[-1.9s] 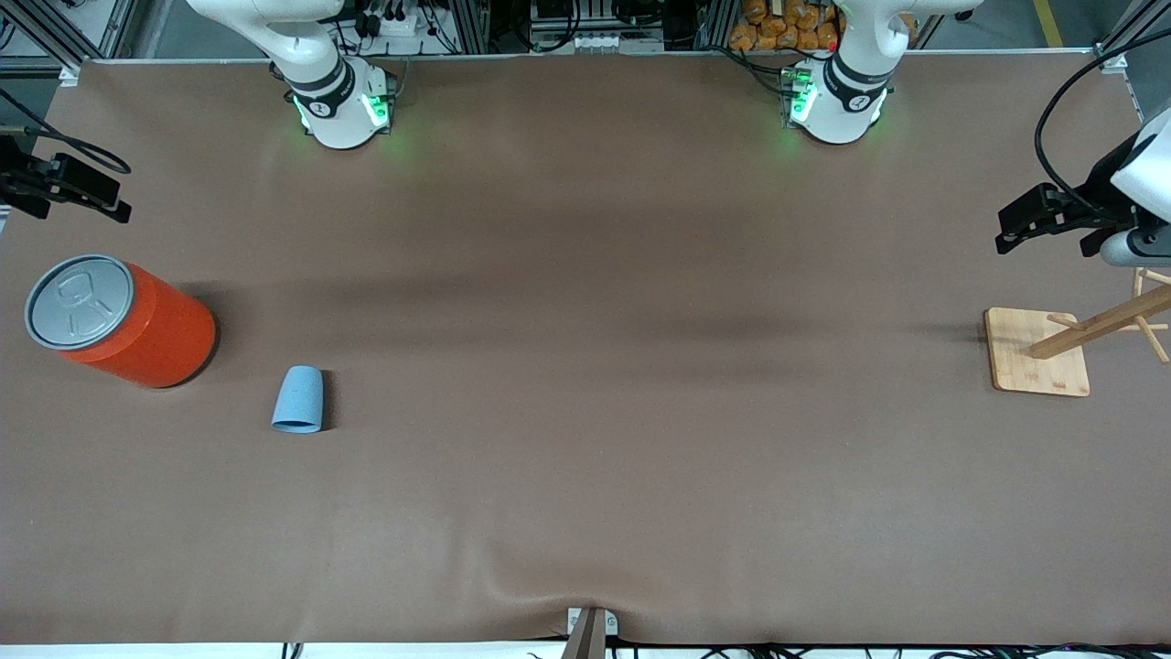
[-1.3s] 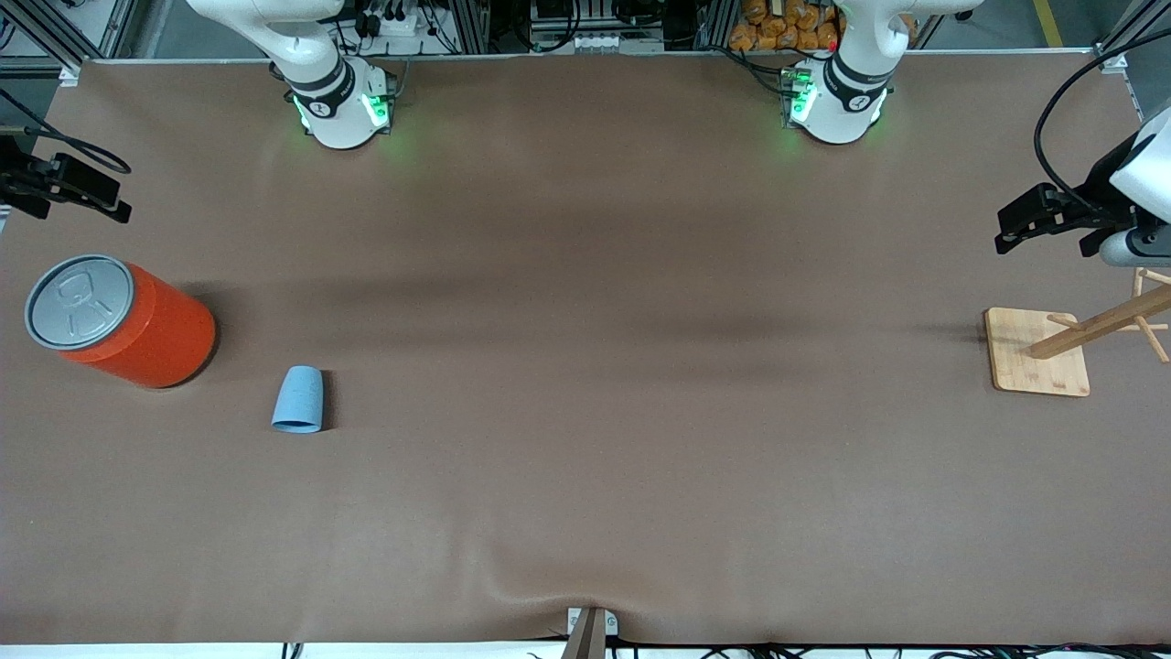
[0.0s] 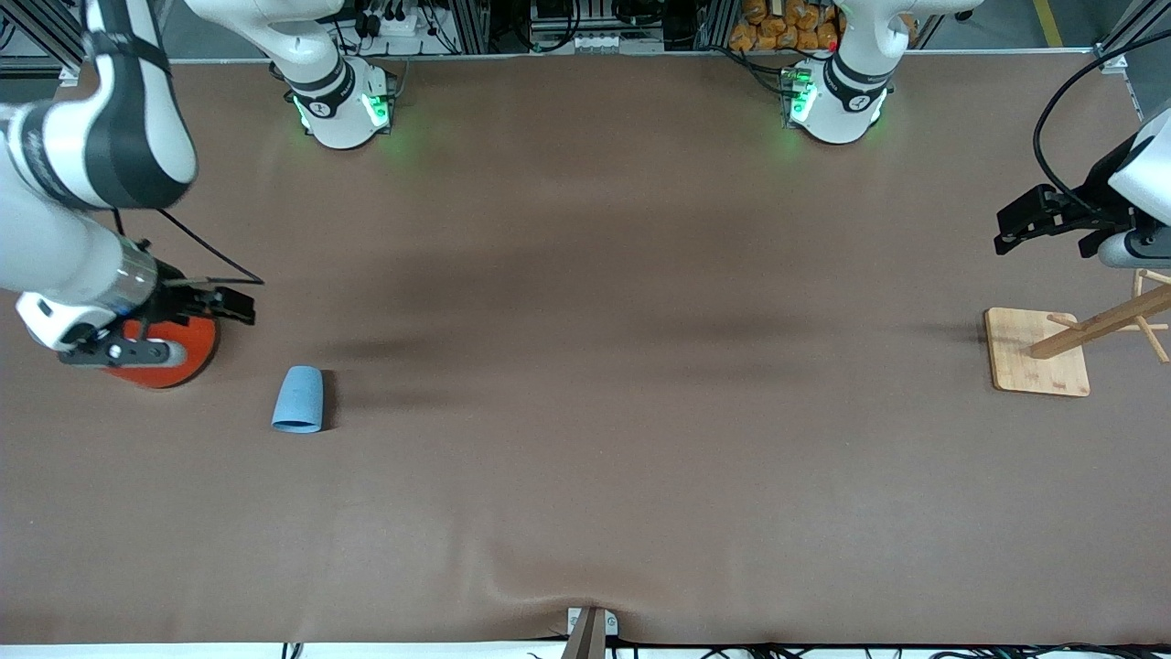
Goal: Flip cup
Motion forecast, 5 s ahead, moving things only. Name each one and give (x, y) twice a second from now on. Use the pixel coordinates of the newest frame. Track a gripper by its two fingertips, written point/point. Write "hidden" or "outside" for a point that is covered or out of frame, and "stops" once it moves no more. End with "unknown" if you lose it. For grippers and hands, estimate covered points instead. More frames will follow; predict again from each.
blue cup: (298, 399) (298, 399) (298, 399) (298, 399) (299, 401) (295, 405) (291, 406) (292, 417) (317, 420) (352, 420) (403, 408)
robot's right gripper: (190, 320)/(250, 319) (212, 333)/(271, 331) (220, 338)/(278, 335) (270, 373)/(321, 371) (276, 396)/(326, 393) (262, 407)/(312, 402) (268, 409)/(309, 405) (269, 419)/(311, 413) (278, 429)/(321, 414) (312, 433)/(353, 407) (376, 430)/(408, 394)

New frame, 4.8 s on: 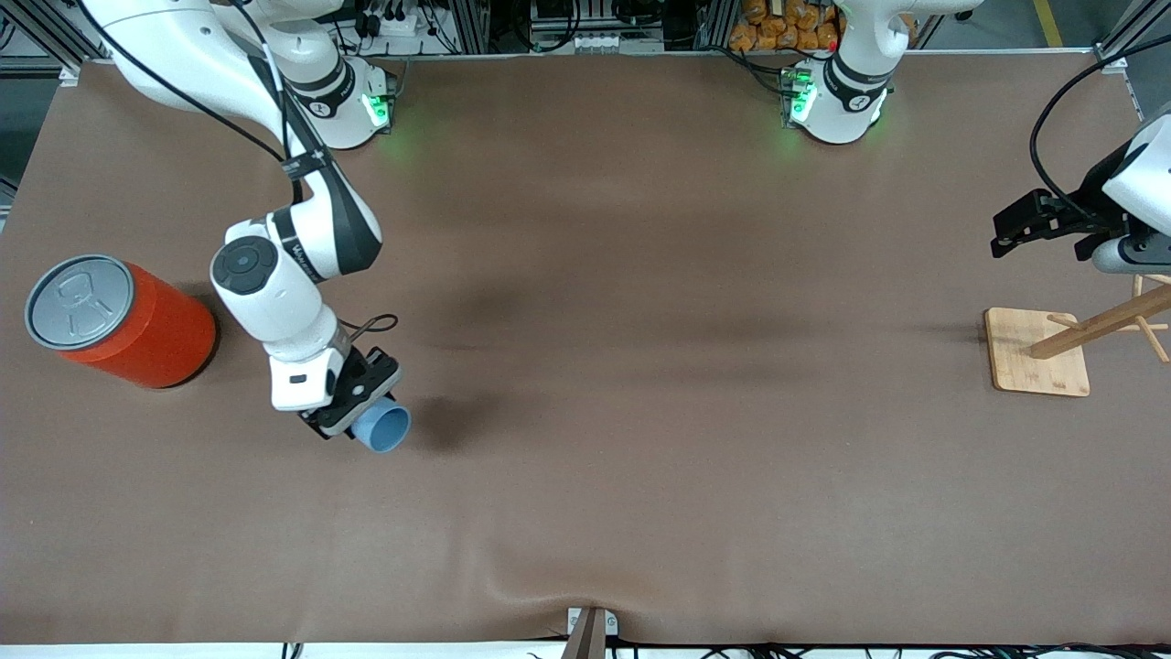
blue cup: (375, 419) (460, 384) (544, 350) (589, 337) (589, 348) (589, 359) (583, 376) (575, 396) (568, 411) (561, 424) (555, 433)
robot's left gripper: (996, 252)/(1073, 254) (995, 253)/(1072, 254) (994, 255)/(1070, 256) (994, 255)/(1070, 256) (992, 256)/(1068, 258) (953, 264)/(1019, 269) (845, 318)/(890, 327) (763, 383)/(793, 400) (688, 409)/(719, 435) (646, 416)/(677, 446) (610, 421)/(642, 450)
robot's right gripper: (350, 434)/(386, 402) (465, 400)/(483, 360) (581, 352)/(582, 315) (594, 348)/(593, 311) (600, 361)/(599, 317) (558, 380)/(571, 330) (374, 416)/(418, 368) (189, 374)/(256, 338) (63, 284)/(138, 261) (89, 248)/(164, 237) (34, 214)/(112, 212)

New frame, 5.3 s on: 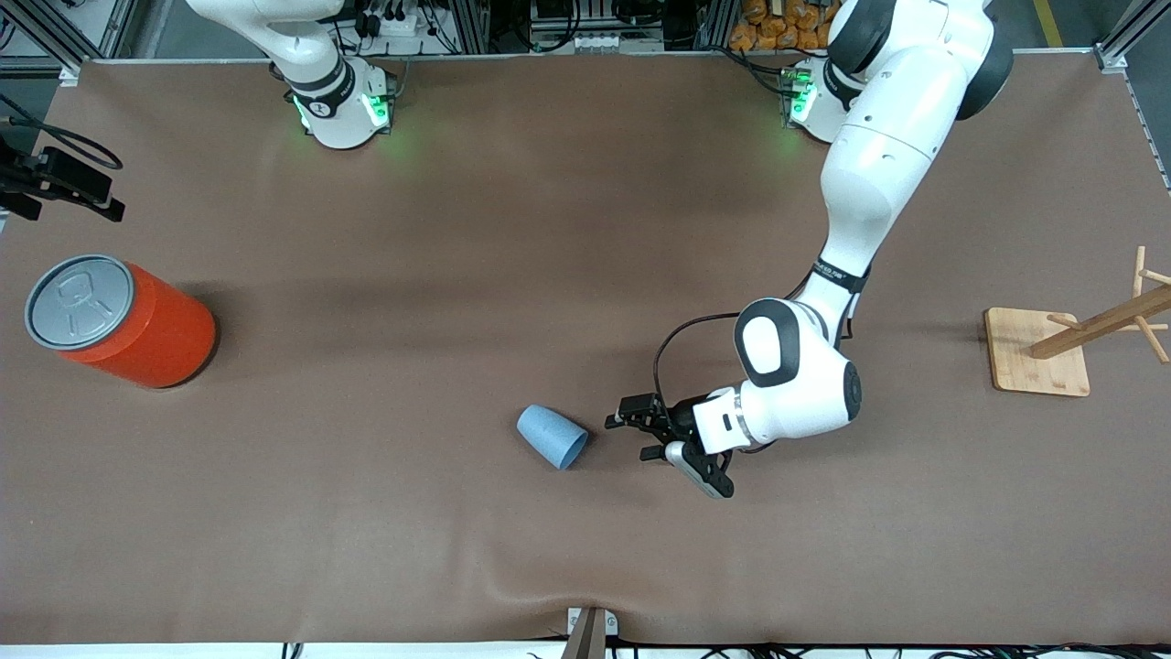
blue cup: (553, 436) (553, 434) (553, 434) (553, 434) (553, 434) (550, 431) (548, 430) (558, 446) (552, 441) (578, 428) (645, 417)
robot's left gripper: (606, 425)/(639, 454) (589, 429)/(621, 455) (565, 431)/(597, 458) (552, 426)/(585, 452) (540, 419)/(573, 446) (547, 432)/(563, 445) (551, 437)/(556, 441) (552, 445)/(554, 447) (541, 441)/(543, 443) (556, 430)/(558, 431) (621, 415)/(624, 416)

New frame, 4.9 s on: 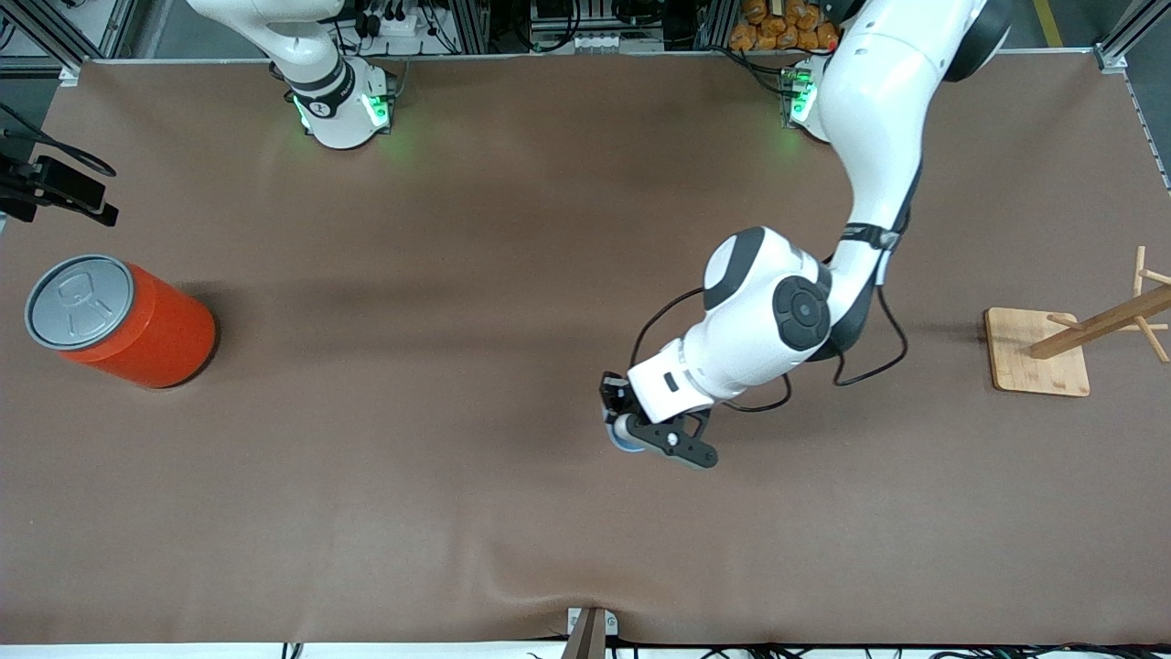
blue cup: (629, 423) (712, 389) (778, 371) (858, 366) (873, 360) (885, 356) (881, 362) (878, 355) stops
robot's left gripper: (607, 418)/(610, 419) (682, 384)/(685, 385) (753, 366)/(755, 367) (832, 363)/(835, 363) (873, 359)/(876, 359) (867, 353)/(869, 354) (859, 360)/(861, 360) (847, 357)/(871, 361) (844, 356)/(881, 362) (844, 353)/(896, 362) (872, 364)/(931, 373)

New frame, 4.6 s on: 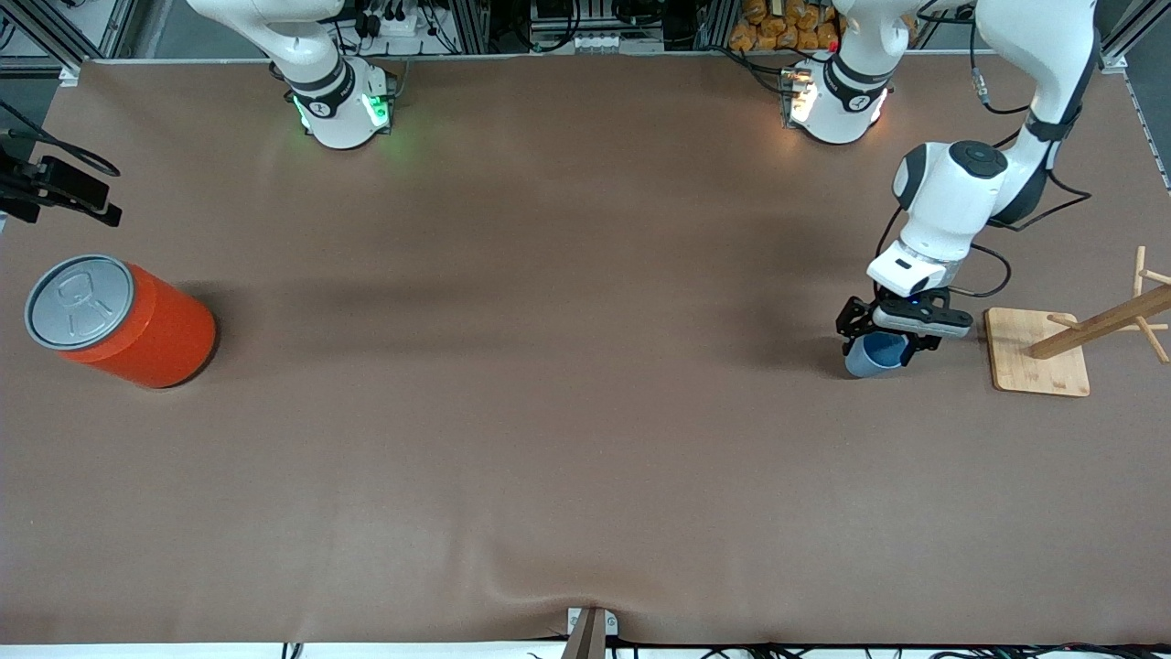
robot's left gripper: (848, 354)/(901, 363) (875, 367)/(934, 376) (899, 366)/(961, 370) (911, 342)/(975, 342) (924, 322)/(991, 321) (919, 316)/(988, 316) (934, 293)/(1005, 292) (980, 241)/(1057, 239) (1000, 206)/(1079, 205) (1020, 212)/(1099, 212) (1017, 212)/(1096, 212)

